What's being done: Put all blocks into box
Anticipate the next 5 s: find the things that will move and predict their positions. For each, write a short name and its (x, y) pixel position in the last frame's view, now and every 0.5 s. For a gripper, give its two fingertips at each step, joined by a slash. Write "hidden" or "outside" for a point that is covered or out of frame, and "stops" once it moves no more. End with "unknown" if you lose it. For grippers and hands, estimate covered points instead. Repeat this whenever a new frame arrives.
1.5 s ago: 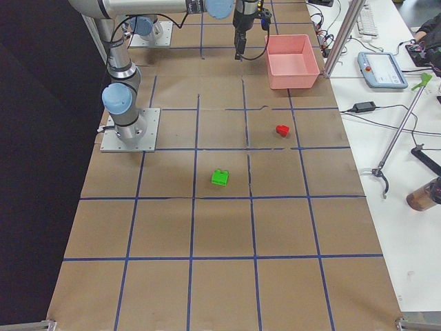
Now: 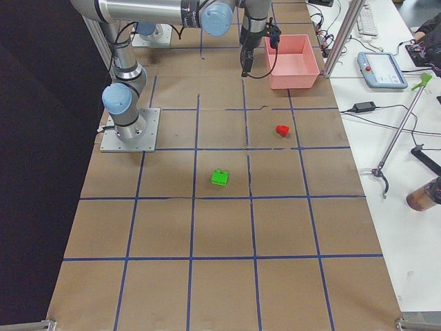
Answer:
blue block: hidden hidden hidden (221, 11) (221, 11) (226, 8) (230, 6) (242, 8) (269, 19) (284, 38) (292, 55)
left gripper: (244, 77)/(245, 72) (239, 108)/(240, 103) (234, 140)/(235, 134) (229, 172)/(230, 165) (220, 181)/(222, 174) (218, 184)/(221, 176) (216, 186)/(220, 177) (216, 188)/(219, 178) (217, 187)/(220, 178) (217, 186)/(220, 177) (221, 185)/(223, 176)
right gripper: outside outside outside (220, 3)/(220, 0) (217, 10)/(218, 7) (222, 8)/(223, 5) (227, 6)/(228, 2) (240, 8)/(240, 4) (268, 19)/(267, 14) (283, 37)/(282, 33) (293, 50)/(291, 46)

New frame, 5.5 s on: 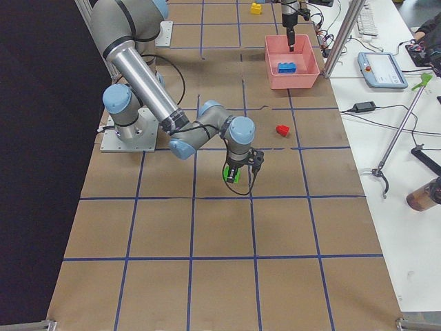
green block: (232, 174) (256, 138) (269, 99) (278, 59) (285, 62) (286, 67) (285, 72) hidden hidden hidden hidden
yellow block: (256, 9) (256, 9) hidden hidden (256, 9) (256, 8) (258, 7) (273, 16) (288, 25) (295, 39) (299, 56)
left gripper: (229, 182)/(232, 174) (257, 145)/(259, 137) (272, 105)/(273, 98) (281, 63)/(282, 57) (288, 66)/(288, 61) (291, 66)/(290, 61) (290, 64)/(290, 59) (293, 82)/(294, 77) (295, 101)/(297, 95) (291, 114)/(294, 109) (283, 125)/(288, 120)
right gripper: (291, 52)/(291, 46) (272, 28)/(272, 23) outside outside (252, 10)/(253, 6) (253, 10)/(254, 5) (254, 8)/(255, 4) (269, 17)/(269, 12) (284, 25)/(283, 21) (290, 34)/(288, 29) (292, 43)/(288, 38)

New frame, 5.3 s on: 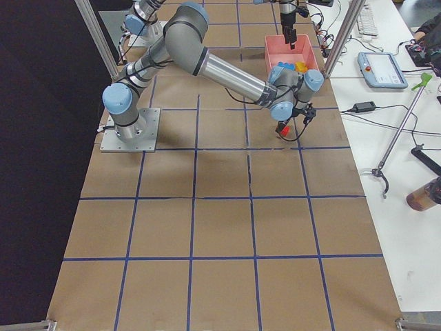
red block: (283, 130) (287, 127) (292, 125) (296, 114) (297, 88) (299, 62) hidden hidden hidden hidden hidden
left gripper: (278, 132)/(284, 128) (283, 129)/(289, 125) (288, 127)/(294, 122) (291, 116)/(297, 111) (293, 91)/(297, 86) (294, 65)/(297, 60) (294, 56)/(297, 51) (294, 56)/(296, 51) (291, 64)/(293, 59) (262, 62)/(264, 57) (243, 60)/(244, 55)
right gripper: (293, 49)/(287, 43) (271, 32)/(268, 27) (249, 15)/(248, 11) (235, 3)/(235, 1) outside outside outside outside outside outside outside

